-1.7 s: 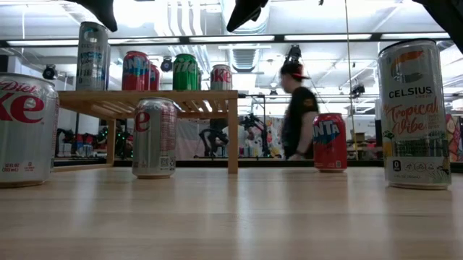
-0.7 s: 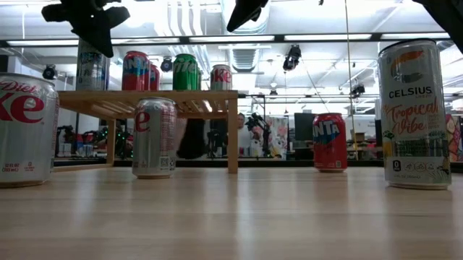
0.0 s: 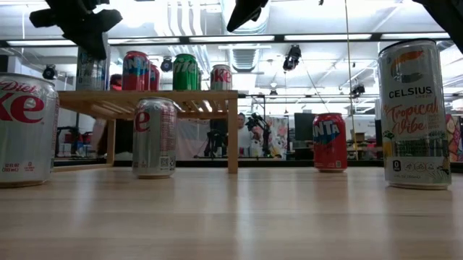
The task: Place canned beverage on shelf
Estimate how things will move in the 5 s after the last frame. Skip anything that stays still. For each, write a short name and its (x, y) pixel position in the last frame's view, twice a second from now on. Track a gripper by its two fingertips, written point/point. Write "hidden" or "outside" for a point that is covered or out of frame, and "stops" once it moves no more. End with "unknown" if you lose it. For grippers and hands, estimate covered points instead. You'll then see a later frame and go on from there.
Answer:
robot's left gripper: (103, 57)/(103, 57) (99, 58)/(99, 58) (95, 58)/(95, 58) (106, 58)/(106, 58) (106, 63)/(106, 63) (106, 62)/(106, 62) (102, 63)/(102, 63) (96, 65)/(96, 65) (96, 66)/(96, 66) (104, 64)/(104, 64) (102, 65)/(102, 65)

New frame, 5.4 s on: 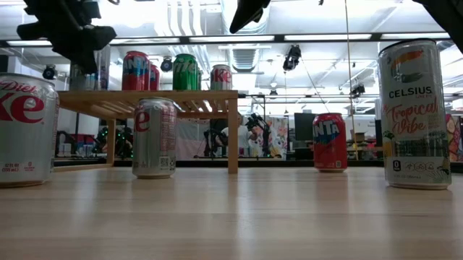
robot's left gripper: (94, 70)/(94, 70) (96, 65)/(96, 65) (122, 24)/(122, 24) outside (76, 26)/(76, 26) (76, 35)/(76, 35) (101, 12)/(101, 12) (102, 33)/(102, 33) (98, 31)/(98, 31) stops
robot's right gripper: (232, 32)/(232, 32) (232, 32)/(232, 32) (220, 20)/(220, 21) (208, 9)/(208, 10) (213, 27)/(213, 28) (213, 39)/(213, 39) (212, 41)/(212, 41) (213, 42)/(213, 43) (214, 46)/(214, 47) (215, 50)/(215, 51) (215, 50)/(216, 51)

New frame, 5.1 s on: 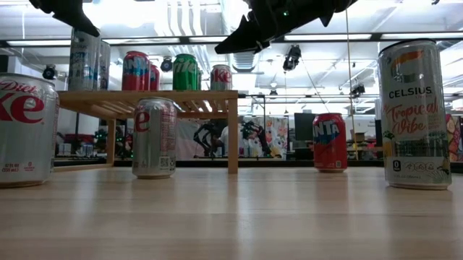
robot's left gripper: (97, 34)/(97, 34) (95, 34)/(95, 34) (94, 35)/(95, 35) (94, 35)/(94, 35) (94, 35)/(94, 35) (92, 35)/(92, 35) (100, 36)/(100, 36) (96, 45)/(96, 45) (96, 43)/(96, 43) (93, 44)/(93, 44) (92, 44)/(92, 44)

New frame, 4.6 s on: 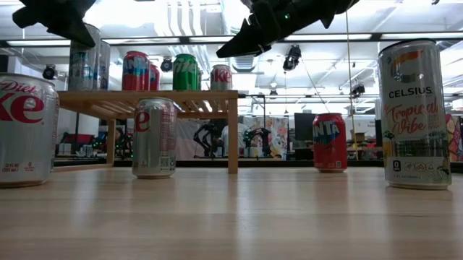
robot's left gripper: (93, 44)/(93, 44) (91, 44)/(91, 44) (95, 45)/(95, 45) (98, 47)/(98, 47) (94, 52)/(94, 52) (93, 54)/(93, 54) (91, 55)/(91, 55) (90, 57)/(90, 57) (89, 58)/(89, 58) (89, 62)/(89, 62) (100, 65)/(100, 65)
robot's right gripper: (217, 54)/(217, 55) (217, 54)/(217, 55) (217, 54)/(217, 55) (218, 56)/(218, 57) (218, 57)/(218, 57) (218, 57)/(218, 57) (218, 57)/(218, 57) (218, 57)/(218, 57) (218, 57)/(218, 57) (217, 55)/(217, 55) (207, 25)/(207, 25)

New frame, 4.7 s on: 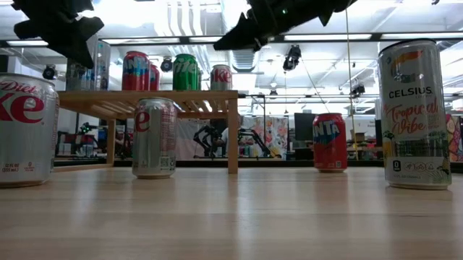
silver Diet Coke can: (155, 138) (155, 138) (155, 138) (155, 138) (155, 138) (155, 138) (155, 138) (155, 138) (155, 138) (156, 138) (160, 125)
robot's left gripper: (91, 66)/(91, 66) (112, 46)/(112, 46) outside outside outside outside stops
robot's right gripper: (214, 46)/(214, 47) (203, 6)/(203, 7) outside (181, 8)/(182, 9) (148, 40)/(149, 41) (142, 69)/(143, 70) (136, 74)/(145, 76) (139, 85)/(168, 90) (146, 100)/(176, 103) (145, 130)/(174, 128) (147, 124)/(169, 124)

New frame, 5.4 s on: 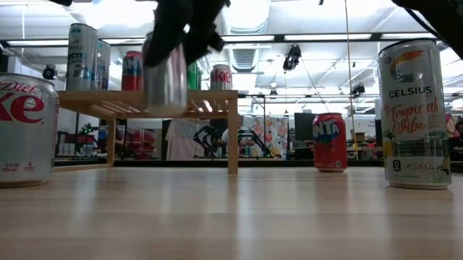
silver Diet Coke can: (165, 73) (190, 36) (208, 50) (217, 63) (216, 69) (218, 72) stops
robot's right gripper: (156, 59)/(174, 67) (189, 17)/(196, 28) (206, 46)/(206, 55) (215, 55)/(214, 63) (213, 65)/(214, 72) (214, 68)/(216, 75) (213, 67)/(216, 75) (214, 59)/(219, 67) (212, 31)/(219, 44) (218, 6)/(228, 25) (224, 56)/(227, 59)

